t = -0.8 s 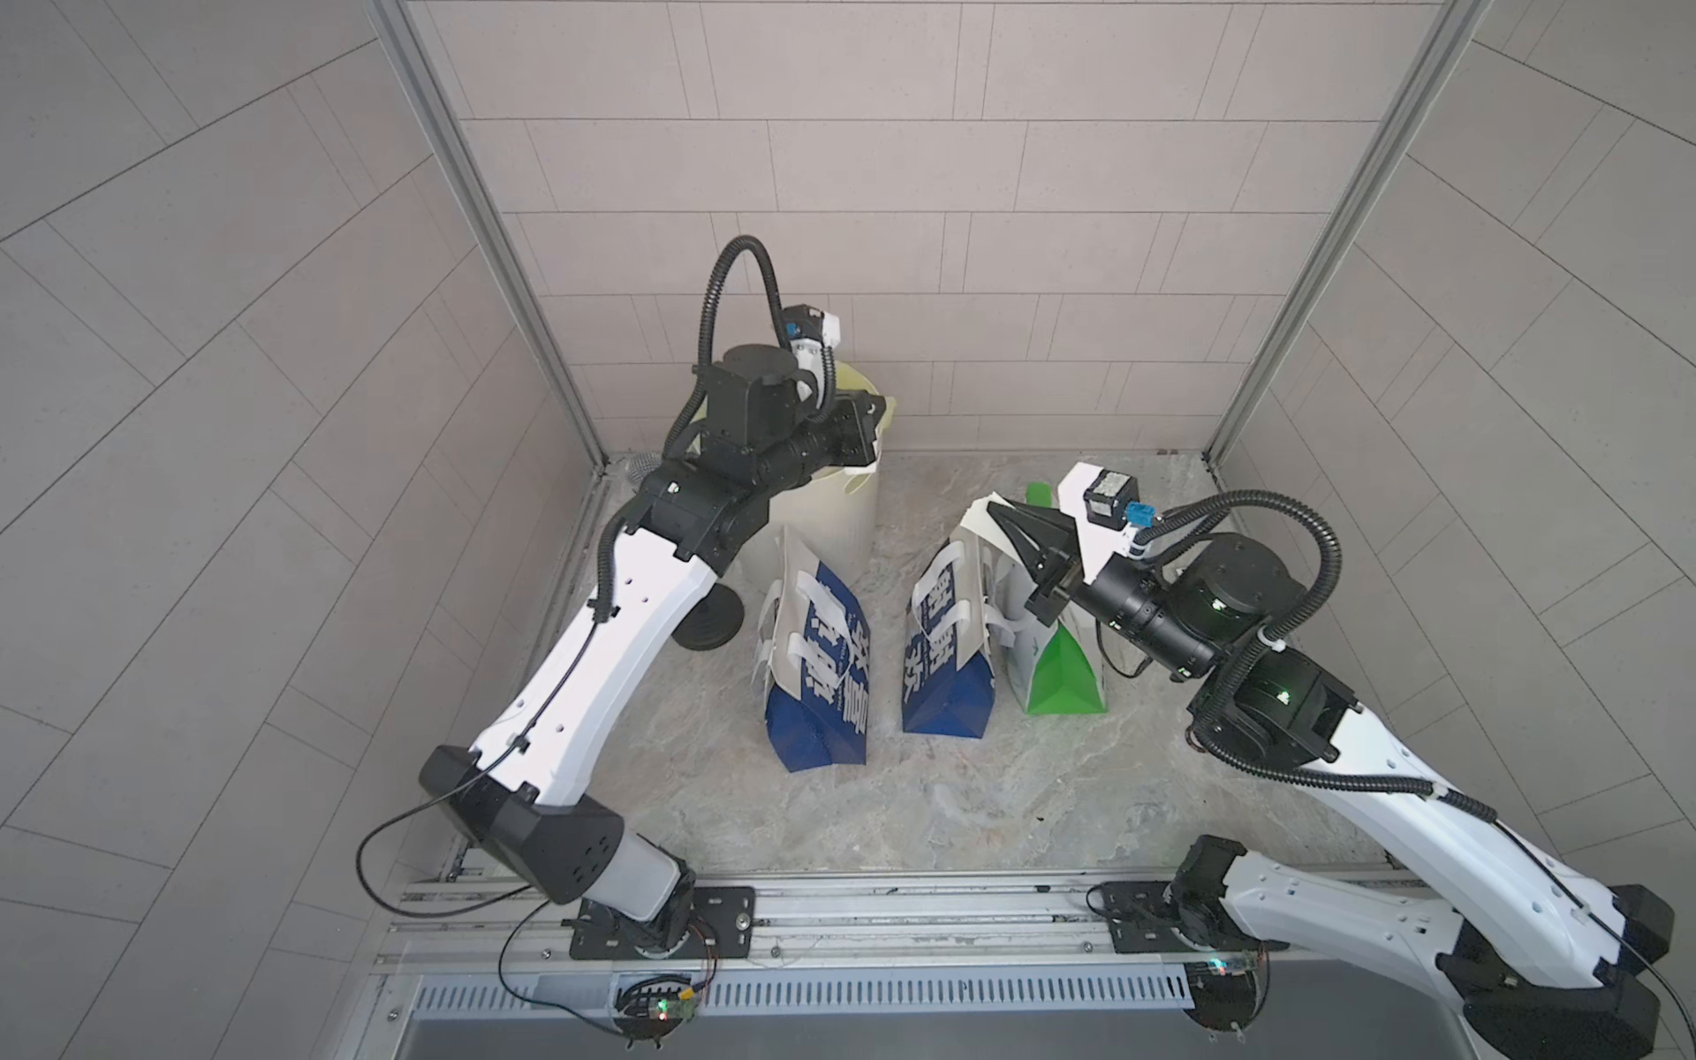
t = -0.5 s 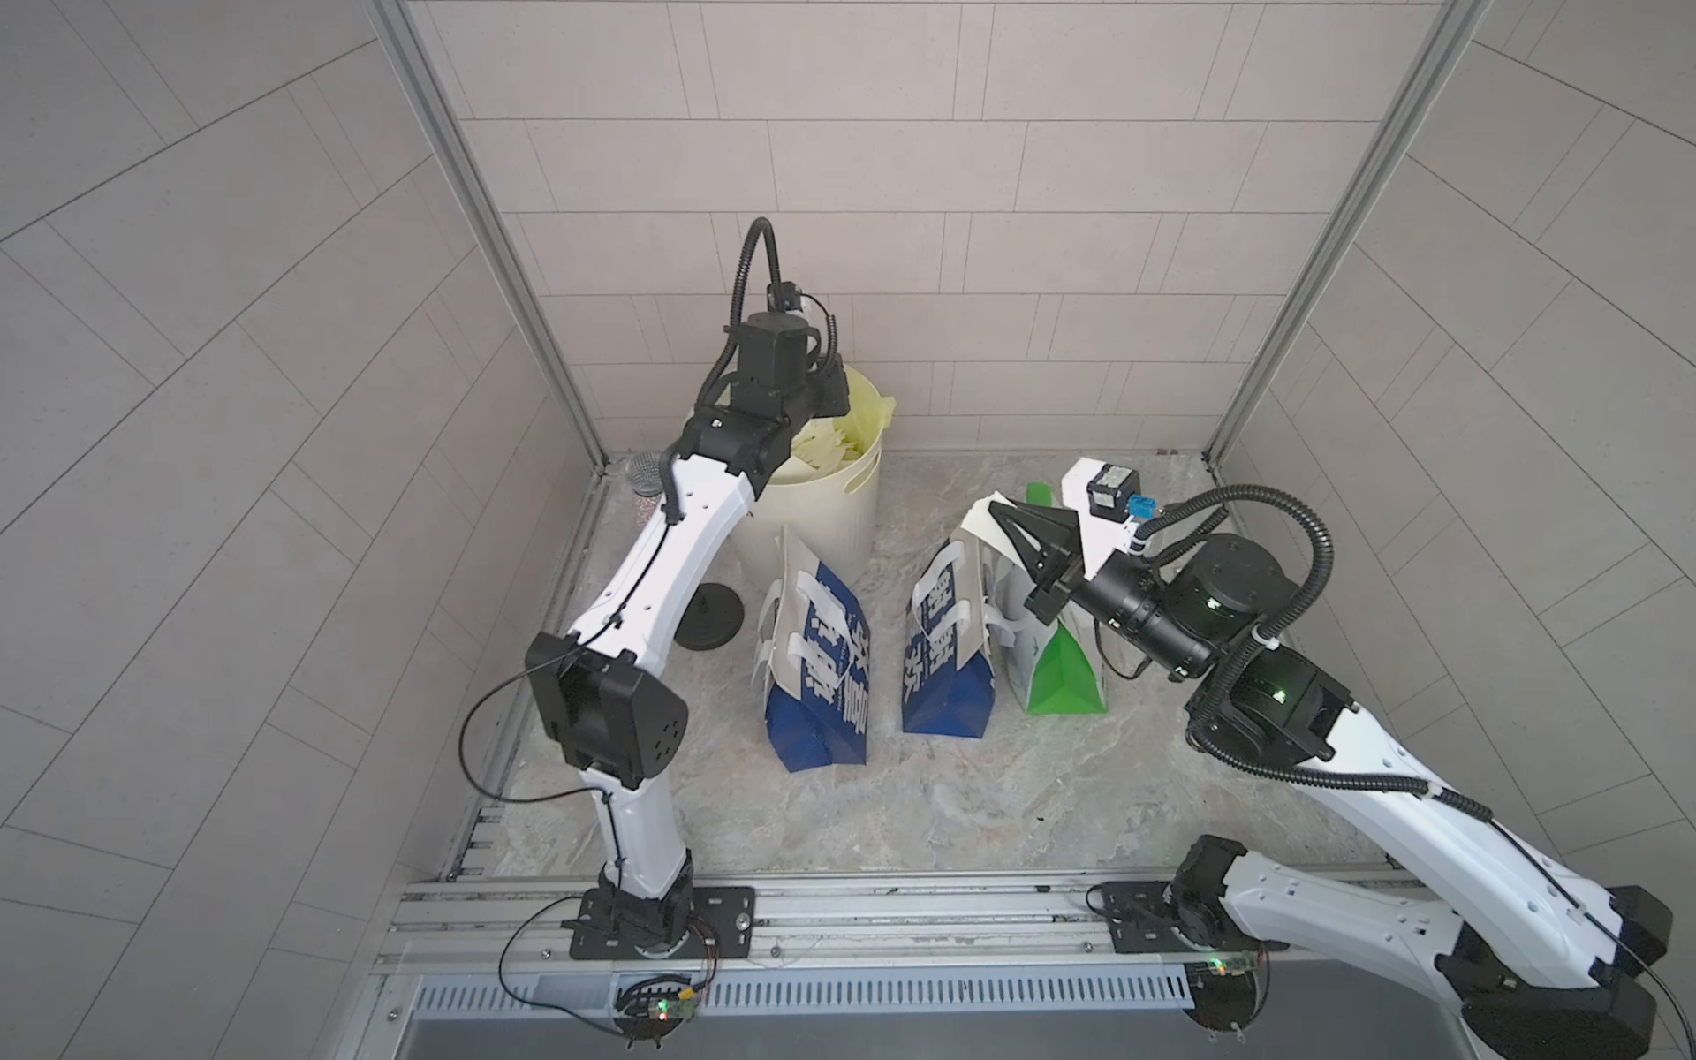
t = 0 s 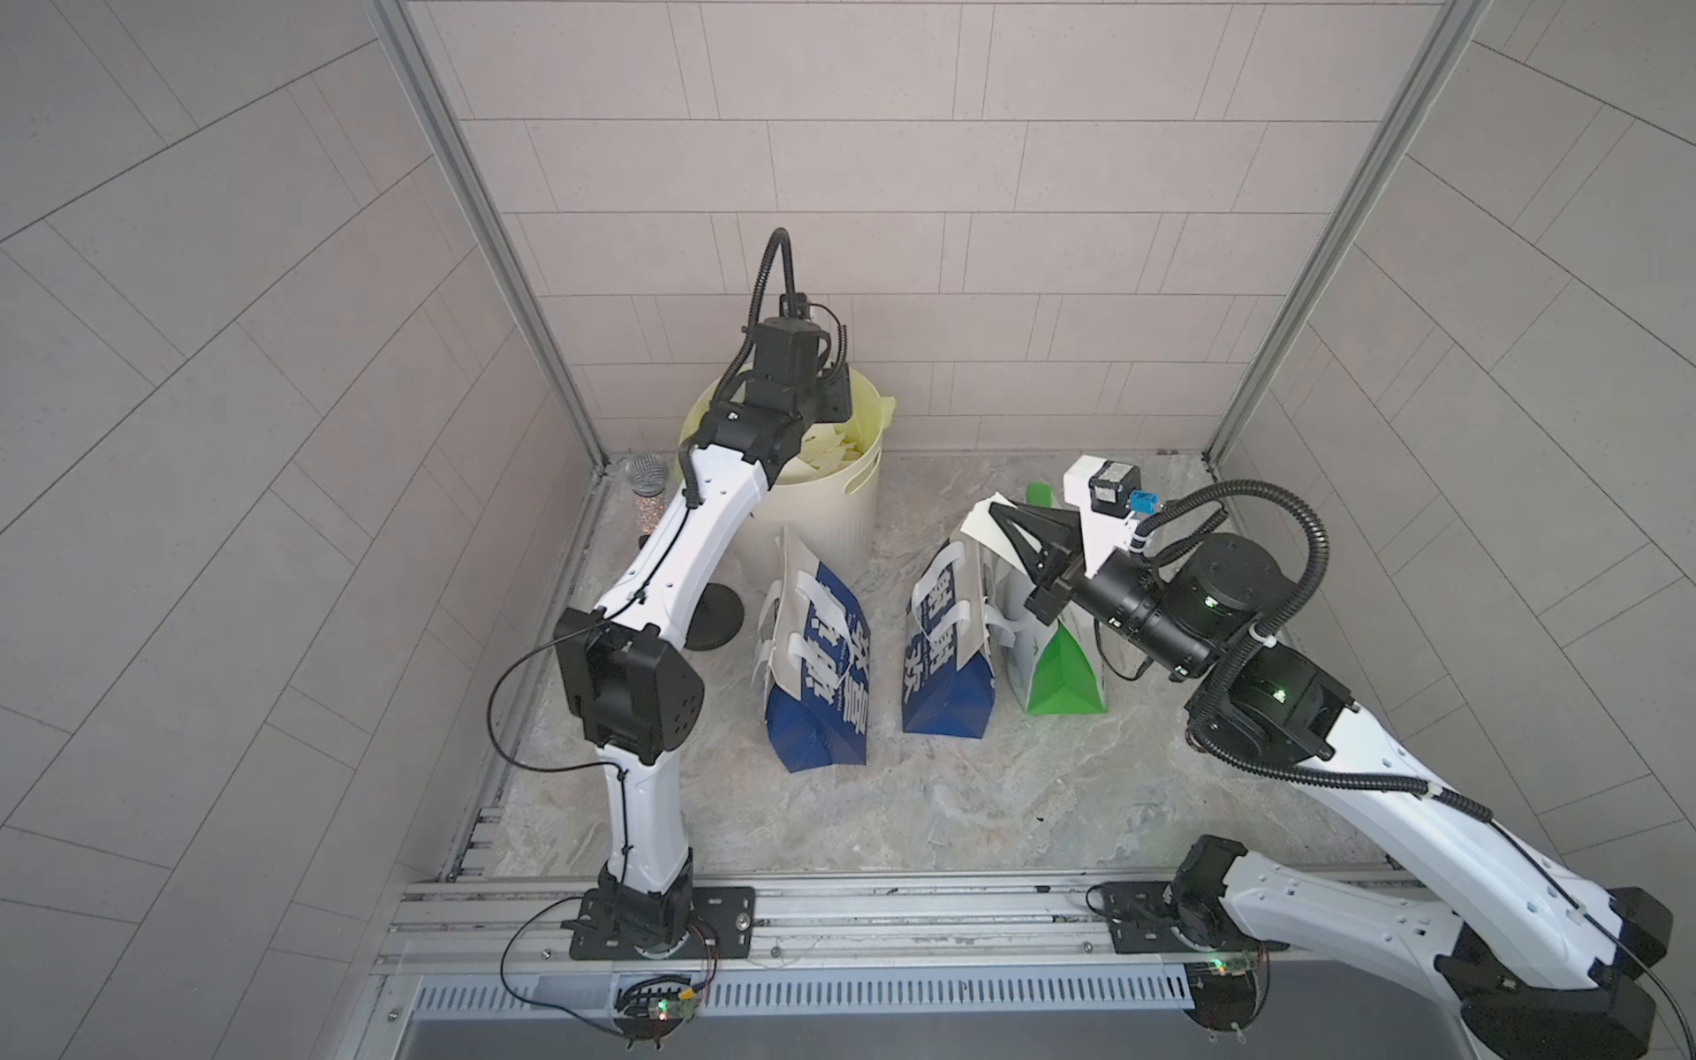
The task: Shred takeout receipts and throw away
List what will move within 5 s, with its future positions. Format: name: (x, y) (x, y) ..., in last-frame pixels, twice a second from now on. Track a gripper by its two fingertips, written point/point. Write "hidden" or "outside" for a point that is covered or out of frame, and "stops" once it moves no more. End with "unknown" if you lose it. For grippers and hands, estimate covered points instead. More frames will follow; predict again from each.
white receipt piece: (991, 525) (986, 519) (962, 509) (951, 494) (862, 431) hidden (792, 461) stops
left gripper: (845, 387)/(811, 384) (853, 440)/(832, 453) (905, 490)/(896, 489) (919, 499)/(913, 494) (843, 443)/(838, 439) (802, 408)/(776, 403) (728, 461)/(696, 436) (691, 536)/(655, 522) (688, 594)/(650, 589) (706, 598)/(669, 593) (718, 594)/(681, 588)
right gripper: (988, 506)/(994, 503) (983, 498)/(988, 493) (953, 486)/(959, 481) (938, 493)/(972, 477) (983, 503)/(1027, 486) (1023, 512)/(1066, 496) (1094, 518)/(1138, 517) (1132, 583)/(1172, 577) (1124, 626)/(1163, 619) (1125, 601)/(1162, 608) (1113, 588)/(1150, 594)

